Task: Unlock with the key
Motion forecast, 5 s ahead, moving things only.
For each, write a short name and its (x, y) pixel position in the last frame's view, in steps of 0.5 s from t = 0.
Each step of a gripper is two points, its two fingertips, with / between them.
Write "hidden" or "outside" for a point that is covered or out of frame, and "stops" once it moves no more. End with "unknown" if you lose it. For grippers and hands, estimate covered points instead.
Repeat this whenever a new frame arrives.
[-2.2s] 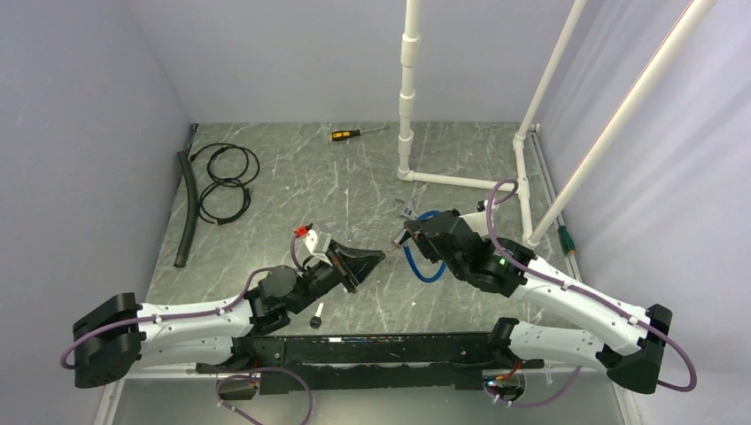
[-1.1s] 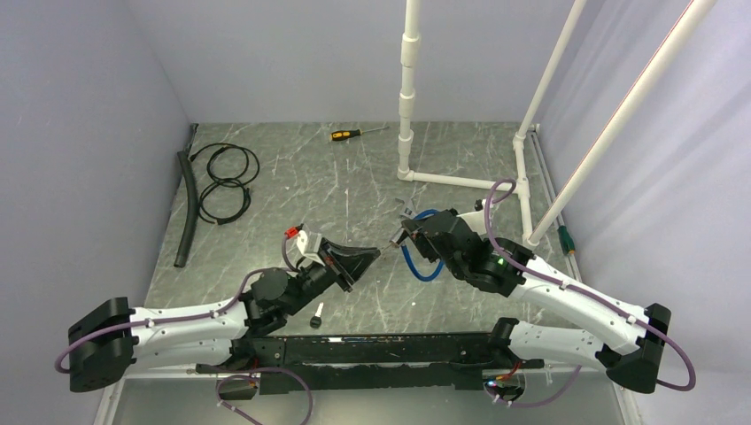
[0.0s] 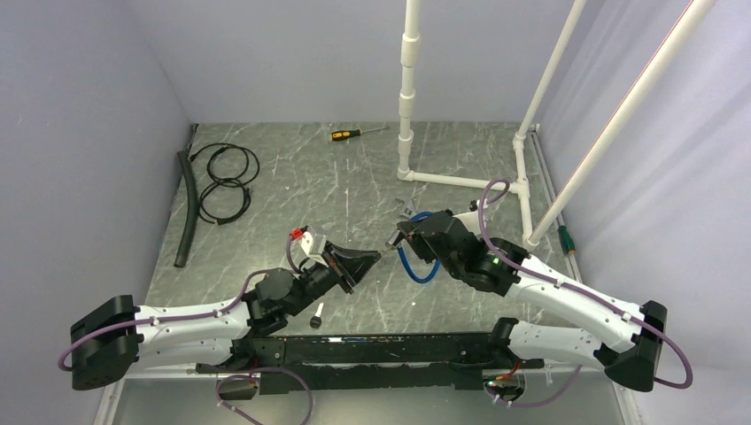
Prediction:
blue cable lock: (419, 247) (419, 247) (419, 248) (419, 256) (419, 256) (419, 256) (419, 257) (420, 255) (415, 261) (411, 256) (402, 254)
small silver keys: (384, 252) (384, 252) (385, 251) (384, 252) (383, 252) (383, 252) (383, 252) (383, 252) (379, 261) (378, 271) (371, 283)
robot's left gripper: (379, 253)/(379, 253) (379, 252)/(379, 252) (379, 250)/(379, 250) (378, 251)/(378, 251) (377, 251)/(377, 251) (377, 251)/(377, 251) (378, 252)/(378, 252) (379, 249)/(379, 249) (358, 249)/(375, 258) (357, 258)/(375, 274) (357, 269)/(377, 285)
robot's right gripper: (402, 226)/(405, 230) (402, 225)/(404, 230) (403, 225)/(405, 230) (401, 233)/(404, 237) (401, 233)/(403, 237) (400, 234)/(402, 238) (399, 235)/(402, 239) (400, 233)/(403, 237) (397, 238)/(400, 243) (392, 242)/(396, 245) (379, 252)/(383, 254)

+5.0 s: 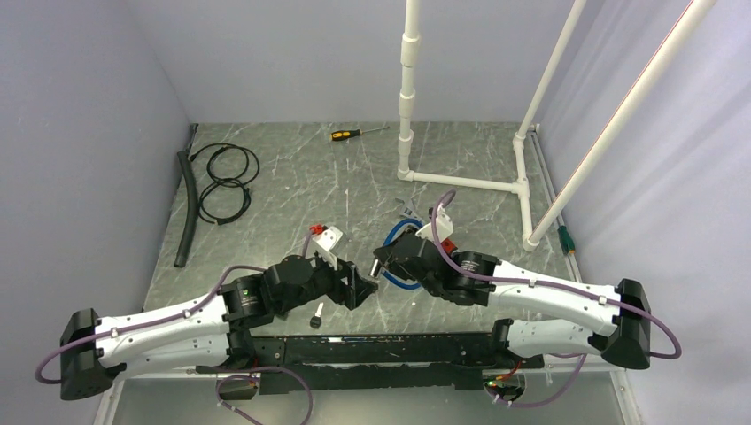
blue cable lock: (402, 254) (400, 257) (401, 258) (398, 277) (397, 281) (396, 281) (395, 281) (397, 280) (400, 275) (400, 270) (406, 272)
small silver keys: (371, 283) (370, 290) (368, 292) (358, 295) (356, 296) (353, 296) stops
robot's left gripper: (357, 269)/(377, 285) (368, 269)/(380, 277) (371, 273)/(379, 278) (363, 277)/(369, 281) (364, 278)/(369, 281) (361, 277)/(365, 280) (357, 278)/(362, 280) (360, 276)/(364, 278) (359, 277)/(363, 279) (348, 279)/(363, 286) (341, 289)/(353, 298)
robot's right gripper: (379, 252)/(383, 254) (373, 258)/(377, 260) (375, 260)/(380, 263) (381, 254)/(399, 261) (378, 268)/(389, 270) (373, 268)/(379, 268) (369, 270)/(375, 271) (364, 270)/(370, 271) (361, 269)/(362, 270) (360, 267)/(362, 268) (365, 269)/(368, 270)

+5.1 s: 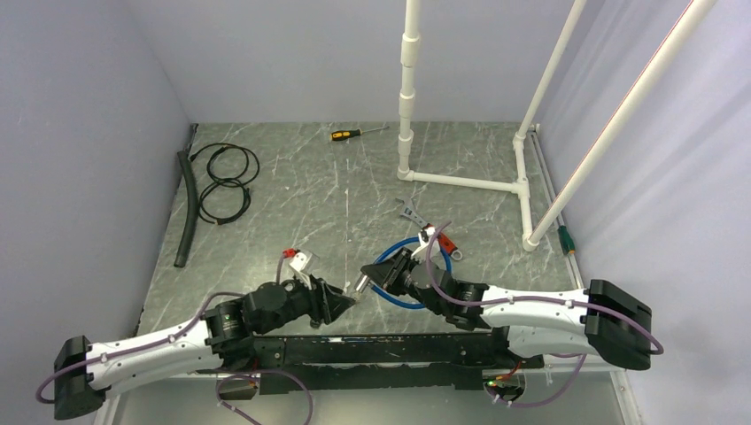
blue cable lock: (407, 272) (406, 274) (406, 275) (406, 275) (408, 280) (414, 281) (424, 280) (417, 273) (407, 270) (401, 270) (406, 281)
robot's left gripper: (342, 291)/(353, 299) (349, 293)/(359, 301) (350, 295)/(356, 300) (355, 296)/(356, 296) (355, 293)/(355, 293) (359, 289)/(359, 289) (365, 287)/(365, 287) (359, 283)/(359, 283) (360, 290)/(360, 290) (344, 284)/(357, 293) (339, 290)/(356, 317)

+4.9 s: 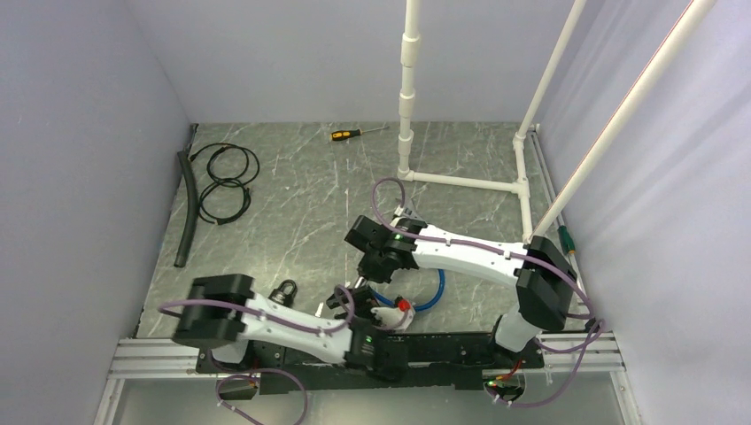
blue cable lock: (401, 272) (419, 305) (417, 305) (411, 303) (407, 300) (401, 295) (390, 283) (363, 242) (324, 204) (302, 203) (306, 197)
small silver keys: (352, 290) hidden (352, 297) (347, 295) (341, 298) (333, 299) (321, 293) (301, 267) (281, 241) (267, 252) (276, 250)
robot's left gripper: (339, 287)/(355, 313) (337, 292)/(360, 322) (321, 284)/(347, 307) (324, 277)/(349, 290) (334, 275)/(354, 283) (345, 277)/(348, 277) (325, 271)/(331, 272) (304, 239)/(312, 239) (261, 209)/(268, 206) (246, 232)/(251, 228) (266, 245)/(271, 241)
robot's right gripper: (365, 273)/(369, 276) (365, 275)/(369, 278) (364, 272)/(368, 274) (353, 271)/(358, 273) (346, 273)/(351, 274) (341, 271)/(345, 272) (329, 265)/(354, 270) (334, 266)/(360, 269) (341, 273)/(368, 273) (343, 274)/(369, 272) (341, 279)/(367, 277)

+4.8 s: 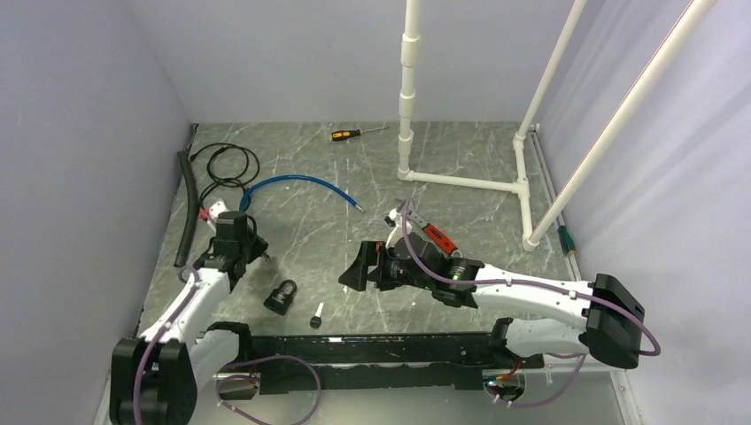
blue cable lock: (296, 203) (322, 187) (332, 180) stops
small silver keys: (268, 258) (289, 237) (295, 226) (295, 230) stops
black padlock: (280, 297) (280, 297) (280, 297) (280, 297) (280, 297) (280, 297) (286, 295) (287, 295) (287, 295) (294, 283) (302, 268)
robot's left gripper: (256, 245)/(262, 241) (281, 230)/(286, 226) (289, 217)/(294, 213) (262, 214)/(291, 202) (274, 275)/(308, 268) (268, 296)/(303, 288) (275, 297)/(307, 287) (267, 297)/(301, 287) (268, 306)/(300, 296) (284, 297)/(303, 291) (305, 278)/(323, 273)
robot's right gripper: (340, 278)/(367, 276) (342, 281)/(369, 279) (347, 282)/(374, 280) (354, 283)/(383, 281) (353, 290)/(383, 286) (360, 298)/(390, 294) (357, 302)/(387, 298) (354, 304)/(384, 300) (354, 305)/(384, 301) (354, 306)/(383, 301) (359, 299)/(389, 295)

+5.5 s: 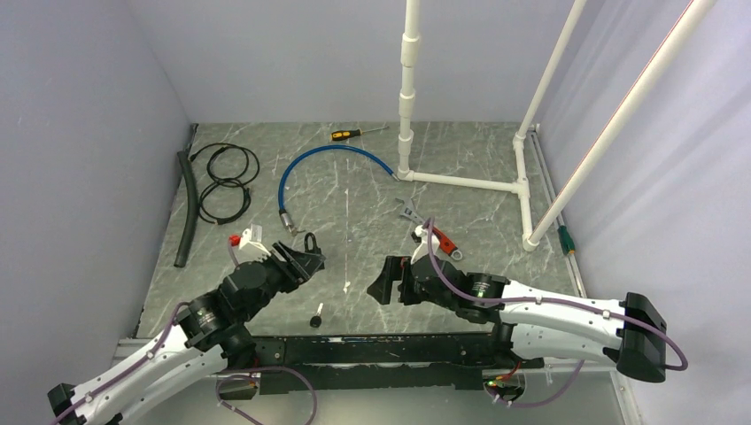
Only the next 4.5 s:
black padlock: (311, 252) (267, 256) (238, 263) (232, 266) (232, 268) (274, 277) (312, 283) (326, 280) stops
black-headed key: (317, 316) (317, 316) hidden hidden hidden hidden hidden (377, 319) hidden hidden
robot's left gripper: (310, 263)/(322, 256) (263, 267)/(278, 259) (231, 276)/(247, 267) (229, 278)/(244, 269) (229, 279)/(245, 270) (267, 285)/(284, 277) (308, 291)/(327, 286) (318, 286)/(337, 285) (317, 275)/(342, 276) (326, 276)/(346, 279)
robot's right gripper: (369, 289)/(398, 287) (328, 304)/(362, 301) (301, 314)/(333, 311) (307, 318)/(327, 315) (337, 311)/(341, 310) (381, 311)/(394, 304) (388, 309)/(413, 301) (399, 306)/(425, 301) (395, 319)/(415, 317) (383, 313)/(398, 311)

